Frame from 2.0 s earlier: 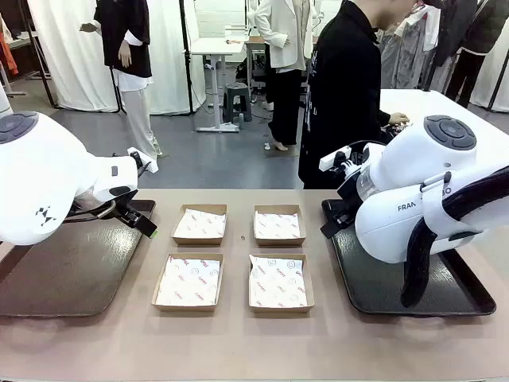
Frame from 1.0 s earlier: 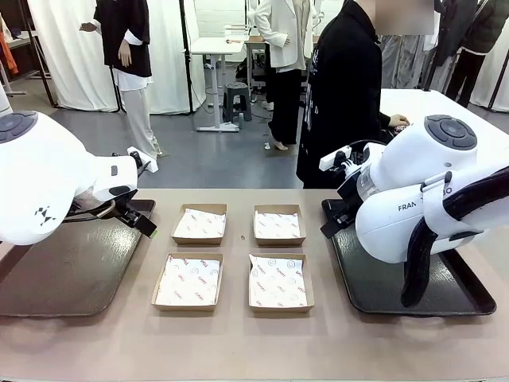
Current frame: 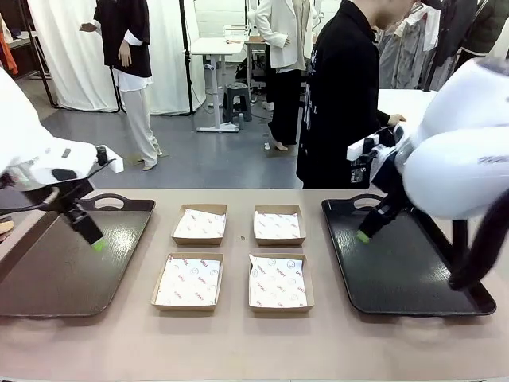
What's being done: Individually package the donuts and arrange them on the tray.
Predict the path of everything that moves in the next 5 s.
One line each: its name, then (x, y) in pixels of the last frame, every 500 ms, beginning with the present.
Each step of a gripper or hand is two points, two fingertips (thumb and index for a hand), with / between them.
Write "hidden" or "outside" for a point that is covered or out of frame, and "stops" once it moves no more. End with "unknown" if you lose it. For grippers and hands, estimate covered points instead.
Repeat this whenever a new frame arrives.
yellow frosted donut: hidden hidden hidden (345, 125) (290, 124) (248, 124) (238, 133) (228, 138) (220, 144) (222, 143) (231, 139)
red frosted donut: hidden hidden (408, 128) (368, 134) (298, 136) (244, 138) (230, 148) (221, 154) (215, 162) (219, 161) (229, 156)
dark donut with purple-white sprinkles: hidden hidden (384, 117) (366, 121) (320, 125) (281, 127) (274, 136) (270, 140) (262, 144) (264, 143) (271, 140)
chocolate donut with sprinkles: hidden (417, 119) (414, 121) (388, 129) (330, 137) (281, 141) (271, 152) (267, 158) (262, 162) (266, 161) (275, 157)
small black serving tray: hidden hidden (399, 128) (371, 133) (312, 137) (263, 138) (252, 149) (245, 155) (239, 162) (243, 160) (253, 156)
hand on the left: outside outside (387, 138)/(383, 146) (338, 132)/(333, 139) (270, 128)/(264, 134) (220, 127)/(215, 132) (205, 136)/(200, 140) (193, 142)/(188, 146) (184, 150)/(178, 155) (187, 150)/(182, 156) (198, 146)/(192, 151)
hand on the right: (398, 124)/(406, 121) (390, 112)/(399, 111) (392, 113)/(400, 113) (388, 122)/(395, 123) (347, 131)/(354, 134) (308, 136)/(315, 142) (304, 146)/(311, 152) (303, 149)/(311, 155) (296, 152)/(304, 157) (298, 152)/(306, 156) (303, 150)/(312, 154)
robot's left gripper: (104, 245)/(83, 223) (86, 244)/(67, 220) (87, 223)/(79, 215) (18, 181)/(32, 212) (12, 179)/(16, 216) outside stops
robot's right gripper: (385, 217)/(359, 238) (411, 202)/(384, 226) (399, 221)/(381, 225) (444, 202)/(459, 165) (477, 208)/(485, 166) (507, 214)/outside stops

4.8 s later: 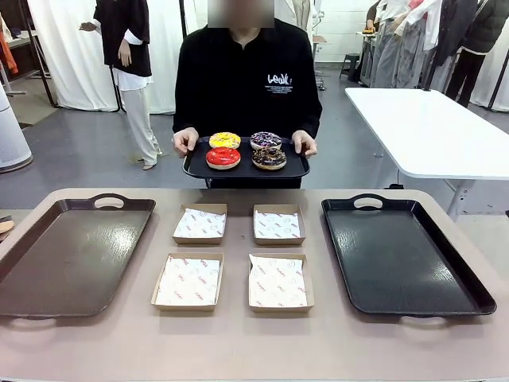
yellow frosted donut: (225, 141) (241, 137) stops
red frosted donut: (223, 158) (239, 153) stops
dark donut with purple-white sprinkles: (266, 141) (280, 138) (281, 135) (279, 135) (278, 134) (277, 134) (278, 135) stops
chocolate donut with sprinkles: (269, 159) (284, 154) (285, 150) (282, 150) (280, 150) (279, 150) (280, 151) stops
small black serving tray: (247, 158) (262, 153) stops
hand on the left: (191, 148)/(185, 154) (209, 144)/(203, 148) stops
hand on the right: (298, 151)/(307, 155) (311, 149)/(320, 152) (317, 143)/(322, 150) (315, 145)/(319, 150) stops
robot's right gripper: (507, 217)/outside (507, 217)/outside (499, 214)/(501, 174) (425, 212)/(401, 185) (369, 241)/(331, 231) (360, 262)/(322, 257) (358, 260)/(319, 254) (340, 260)/(298, 251) (331, 271)/(289, 265) (326, 279)/(287, 275) (319, 286)/(294, 285)

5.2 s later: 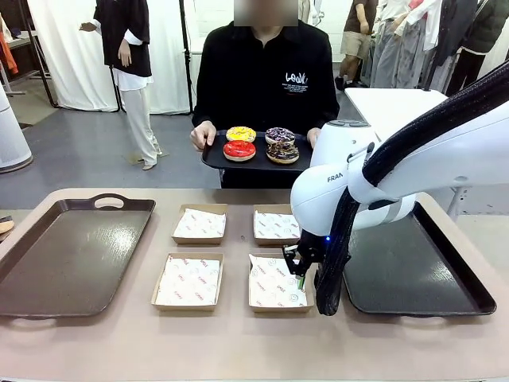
paper-lined cardboard box: (281, 283) (278, 285) (265, 256) (279, 206) (286, 175) stops
yellow frosted donut: (241, 135) (241, 135) (239, 135) (240, 134) (240, 133) (238, 132) (237, 121) (264, 137) (279, 164) (280, 169) (280, 169)
red frosted donut: (239, 151) (239, 151) (236, 150) (239, 150) (239, 153) (237, 158) (237, 161) (238, 163) (239, 162) (234, 160) (225, 160)
dark donut with purple-white sprinkles: (280, 137) (279, 137) (278, 136) (279, 136) (279, 138) (277, 141) (276, 143) (277, 143) (277, 143) (273, 143) (265, 143)
chocolate donut with sprinkles: (282, 153) (282, 153) (279, 153) (282, 152) (283, 154) (281, 158) (281, 161) (282, 162) (281, 161) (277, 159) (269, 158)
small black serving tray: (261, 151) (260, 151) (258, 150) (260, 150) (261, 152) (259, 157) (259, 160) (261, 161) (261, 161) (257, 160) (248, 159)
hand on the left: (210, 144)/(203, 148) (210, 144)/(203, 148) (208, 142)/(200, 146) (225, 130)/(217, 136) (239, 122)/(231, 132) (246, 124)/(242, 137) (250, 115)/(243, 126) (282, 133)/(275, 143) (283, 136)/(279, 150) (247, 123)/(240, 132) (206, 143)/(201, 149)
hand on the right: (314, 146)/(320, 152) (314, 146)/(320, 152) (312, 146)/(317, 151) outside outside outside outside outside outside outside (297, 148)/(303, 154)
robot's right gripper: (307, 287)/(306, 287) (306, 287)/(305, 287) (295, 262)/(295, 262) (320, 186)/(319, 186) (315, 169)/(315, 169) stops

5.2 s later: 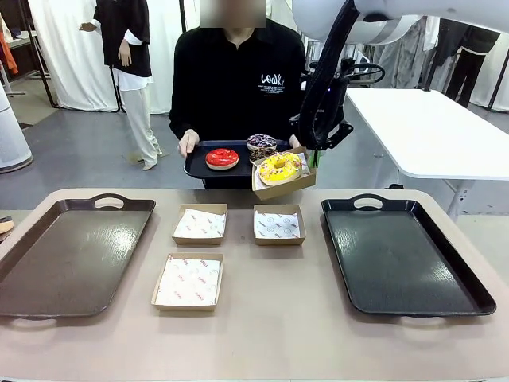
paper-lined cardboard box: (284, 174) (354, 183) (405, 204) (407, 236) (407, 233) (407, 233) (404, 233) (401, 239) (398, 252) (394, 267) (393, 268)
yellow frosted donut: (280, 169) (346, 178) (393, 200) (397, 232) (397, 229) (397, 229) (394, 229) (392, 237) (390, 250) (387, 264) (386, 266)
red frosted donut: (222, 159) (226, 158) (233, 154) (243, 150) stops
dark donut with purple-white sprinkles: (262, 143) (264, 142) (271, 140) (280, 138) stops
chocolate donut with sprinkles: (266, 158) (269, 157) (276, 154) (285, 153) stops
small black serving tray: (244, 159) (248, 158) (255, 155) (264, 152) stops
hand on the left: (190, 150)/(185, 156) (193, 149)/(188, 154) (200, 146)/(195, 151) (209, 142)/(204, 147) stops
hand on the right: (297, 148)/(303, 154) (300, 149)/(307, 154) (308, 149)/(314, 154) (318, 148)/(322, 154) (318, 150)/(323, 154) (318, 150)/(323, 155) (319, 149)/(323, 155) stops
robot's left gripper: outside (39, 163)/(17, 189) (95, 180)/(58, 190) (143, 196)/(103, 196) (159, 224)/(119, 221) (167, 225)/(127, 223) (166, 224)/(126, 223) (182, 227)/(139, 232) (186, 255)/(142, 257) (186, 262)/(144, 262) (185, 266)/(144, 264)
robot's right gripper: (313, 166)/(313, 166) (379, 159)/(378, 159) (445, 199)/(445, 199) (441, 228)/(441, 228) (441, 226)/(441, 226) (441, 226)/(441, 226) (441, 226)/(440, 226) (433, 235)/(432, 235) (431, 250)/(431, 250) (427, 268)/(426, 267) (424, 269)/(424, 269)

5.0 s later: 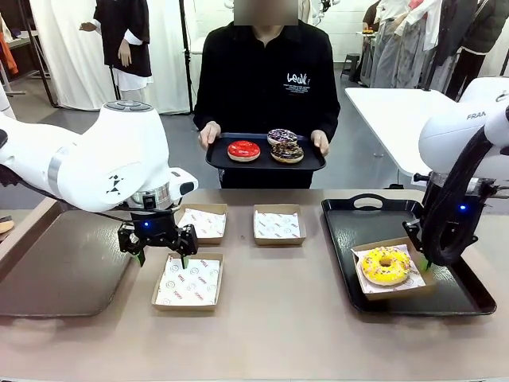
paper-lined cardboard box: (393, 268) (390, 269) (386, 269) (387, 275) (388, 281) stops
paper-lined cardboard box: (188, 282) (188, 282) (188, 282) (188, 282) (188, 282) (189, 281) (190, 271) (195, 232) (201, 195) (214, 174) (216, 174)
yellow frosted donut: (386, 266) (383, 266) (380, 267) (382, 272) (384, 278) stops
hand on the left: (211, 142)/(206, 148) (210, 142)/(205, 148) (209, 142)/(204, 148) (208, 142)/(204, 148) (208, 142)/(204, 148) (208, 142)/(204, 148) (209, 141)/(204, 147) (209, 140)/(204, 147) (211, 136)/(205, 142) (223, 126)/(217, 131) (259, 140)/(255, 149)
robot's left gripper: (185, 266)/(144, 264) (185, 268)/(145, 265) (185, 275)/(146, 272) (185, 276)/(147, 273) (179, 281)/(152, 279) (169, 283)/(161, 283) (165, 276)/(164, 276) (163, 236)/(162, 236) (174, 187)/(173, 187) (188, 167)/(187, 167) (191, 170)/(190, 170)
robot's right gripper: (424, 269)/(424, 269) (422, 269)/(422, 269) (418, 268)/(418, 268) (419, 267)/(414, 266) (426, 268)/(407, 266) (438, 265)/(398, 262) (449, 255)/(405, 250) (488, 225)/(466, 202) outside outside outside

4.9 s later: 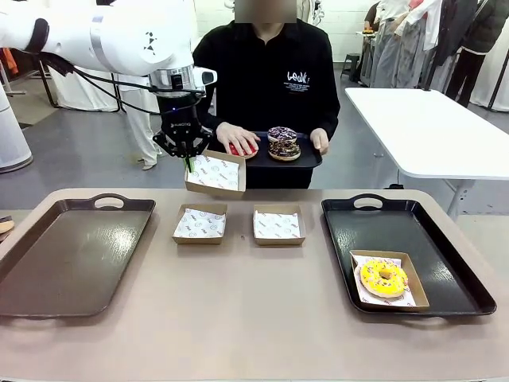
paper-lined cardboard box: (216, 174) (217, 173) (216, 173) (216, 174) (216, 175) (216, 175) (216, 175) (216, 175) (199, 180) (154, 202) (112, 227)
red frosted donut: (242, 149) (242, 143) (233, 143) (223, 166) (222, 173) (223, 173) (223, 173) (223, 173) (206, 179) (164, 202) (126, 227)
dark donut with purple-white sprinkles: (282, 136) (282, 136) (281, 136) (280, 137) (278, 139) (272, 140) (265, 141) (267, 141) (276, 140) (282, 140) (282, 139)
chocolate donut with sprinkles: (284, 150) (283, 151) (283, 151) (283, 152) (282, 153) (276, 154) (269, 154) (272, 154) (281, 153) (286, 152) (286, 152)
small black serving tray: (262, 150) (262, 150) (262, 150) (261, 151) (260, 152) (255, 153) (248, 153) (251, 154) (260, 153) (265, 152) (265, 152)
hand on the left: (259, 139)/(256, 150) (257, 142)/(251, 147) (254, 138)/(247, 145) (243, 164)/(236, 176) (222, 132)/(215, 139) (208, 130)/(203, 135) (198, 140)/(193, 146) (196, 143)/(192, 148) (204, 142)/(200, 148) (211, 143)/(205, 149) (211, 142)/(205, 148)
hand on the right: (317, 147)/(323, 153) (317, 148)/(322, 154) (317, 148)/(321, 154) (316, 148)/(321, 154) (314, 149)/(319, 155) (309, 150)/(314, 155) (302, 150)/(307, 155) (304, 150)/(309, 155) (313, 150)/(318, 156) (319, 150)/(324, 156) (319, 150)/(324, 156)
robot's left gripper: (190, 169)/(190, 169) (192, 167)/(192, 167) (192, 167)/(191, 167) (191, 167)/(191, 167) (191, 167)/(191, 167) (191, 167)/(191, 168) (192, 168)/(191, 168) (192, 168)/(191, 168) (189, 168)/(188, 168) (132, 193)/(132, 193) (71, 228)/(70, 228)
robot's right gripper: outside outside outside outside outside outside outside outside outside (493, 167)/(481, 126) (404, 153)/(378, 122)

